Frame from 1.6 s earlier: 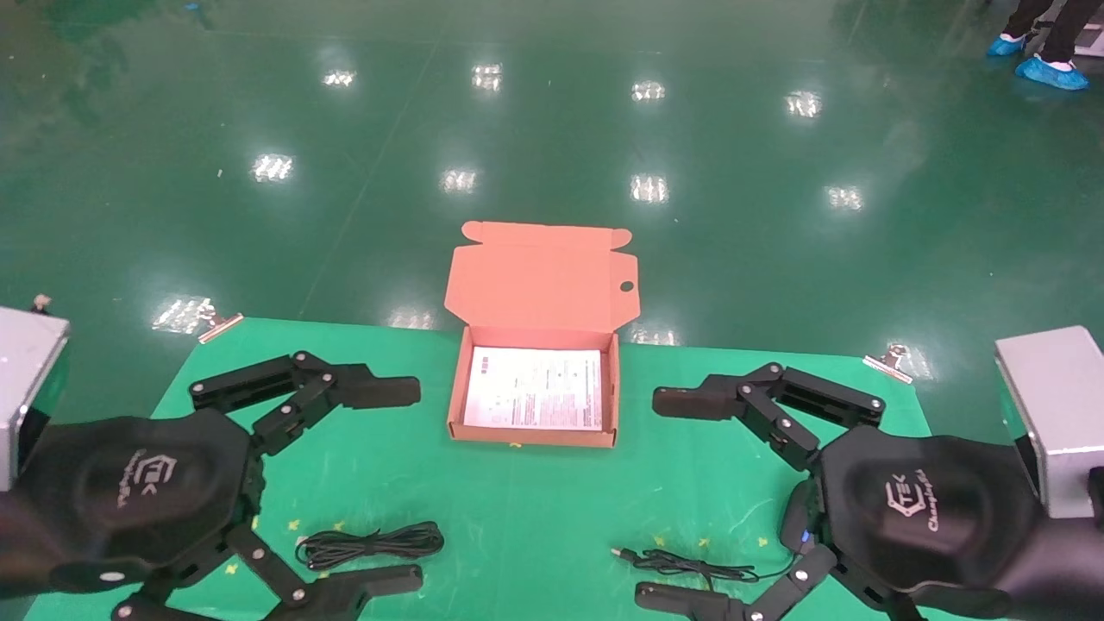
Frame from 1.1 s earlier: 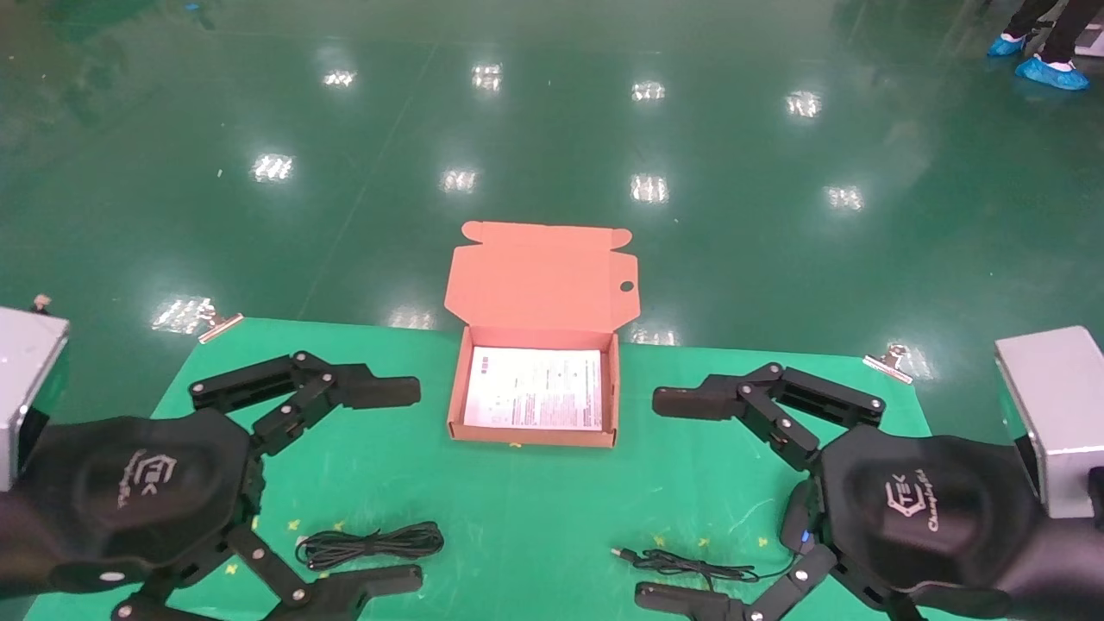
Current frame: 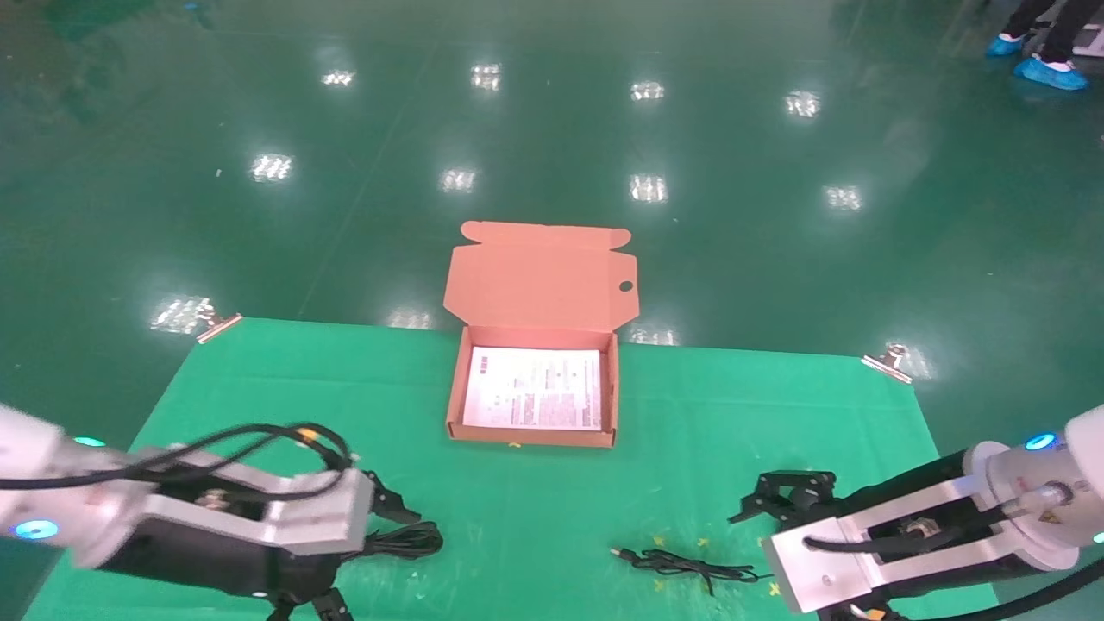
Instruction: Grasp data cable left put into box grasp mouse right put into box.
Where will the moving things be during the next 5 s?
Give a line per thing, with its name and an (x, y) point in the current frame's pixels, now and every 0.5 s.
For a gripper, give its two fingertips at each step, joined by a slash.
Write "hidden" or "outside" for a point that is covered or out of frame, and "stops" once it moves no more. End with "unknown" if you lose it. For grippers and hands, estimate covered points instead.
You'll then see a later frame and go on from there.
coiled black data cable: (369, 545) (369, 545) (369, 545) (369, 545) (369, 545) (369, 545) (370, 545) (371, 539) (366, 493) (367, 355) (386, 242)
black wired mouse: (806, 519) (806, 519) (806, 519) hidden hidden hidden hidden hidden (781, 489) (712, 322) (644, 217)
robot's left gripper: outside/(415, 542) (353, 619)/(371, 538) (357, 603)/(365, 531) (373, 599)/(372, 532) (369, 588)/(368, 523) (370, 584)/(369, 524) (373, 577)/(372, 534) (375, 564)/(374, 548) (365, 491)/(365, 483) (358, 366)/(358, 358) (381, 257)/(380, 248)
robot's right gripper: outside/(732, 545) (779, 616)/(739, 536) (750, 607)/(721, 532) (737, 602)/(712, 531) (737, 597)/(714, 528) (735, 594)/(714, 530) (731, 587)/(715, 540) (724, 572)/(718, 554) (736, 473)/(735, 469) (713, 283)/(713, 279) (614, 144)/(614, 139)

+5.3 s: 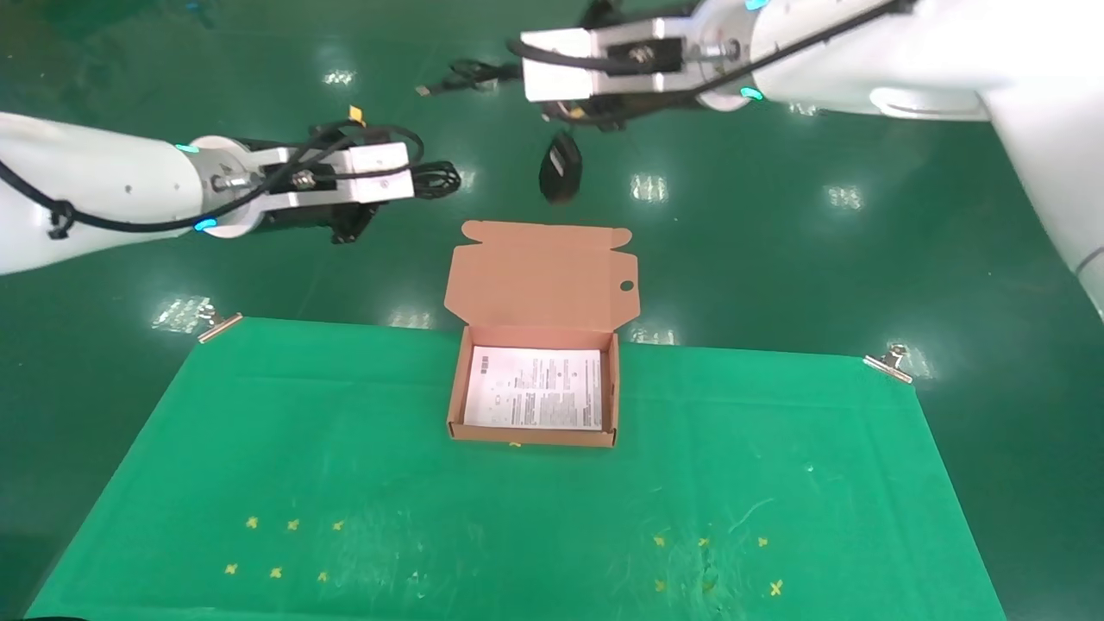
coiled black data cable: (392, 186) (361, 217) (324, 242) (295, 262) (295, 262) (295, 262) (295, 262) (338, 291) (448, 327) (522, 360) (540, 383)
black wired mouse: (561, 167) (586, 214) (554, 285) (523, 350) (500, 400) (521, 407) (521, 407) (530, 414) stops
robot's left gripper: (378, 213)/(376, 204) (343, 232)/(341, 222) (293, 269)/(292, 260) (281, 276)/(280, 267) (281, 276)/(280, 267) (281, 276)/(280, 267) (281, 276)/(279, 267) (332, 302)/(332, 293) (451, 337)/(451, 330) (514, 361)/(515, 354) (526, 373)/(527, 366)
robot's right gripper: (564, 92)/(564, 87) (548, 116)/(548, 111) (530, 198)/(529, 193) (503, 275)/(502, 271) (483, 338)/(483, 334) (531, 364)/(532, 361) (549, 367)/(550, 363) (564, 361)/(567, 346) (656, 344)/(666, 304) (735, 369)/(750, 306) (766, 375)/(783, 306)

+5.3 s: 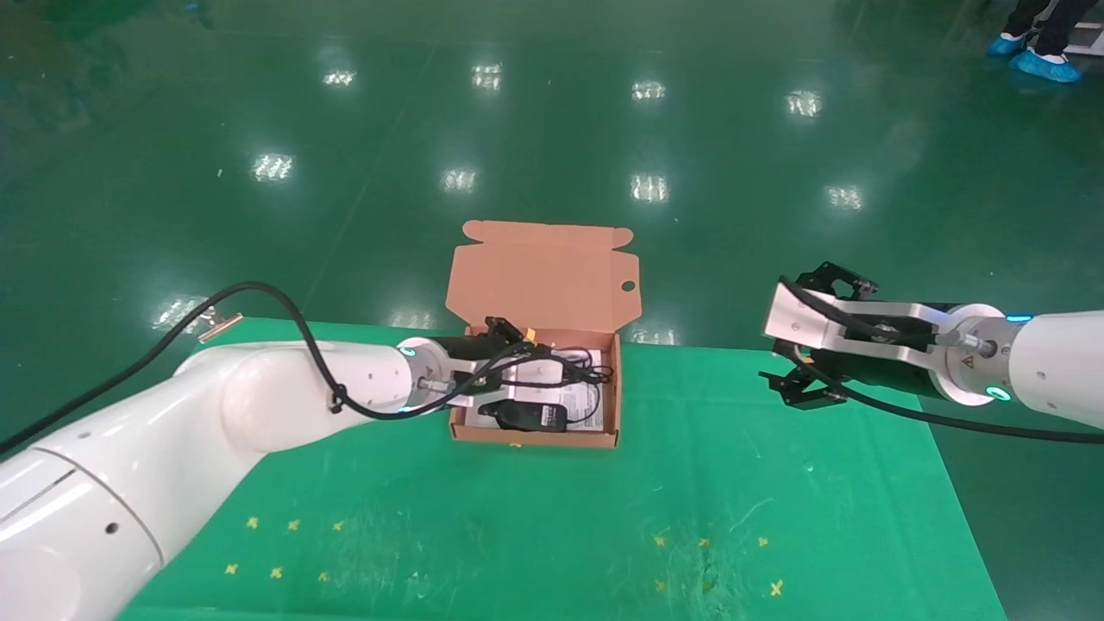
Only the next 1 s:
robot's left gripper: (524, 370)/(525, 359) (514, 291)/(512, 263) (502, 281)/(487, 226)
robot's right gripper: (766, 376)/(783, 306) (778, 323)/(791, 249) (786, 321)/(784, 245)

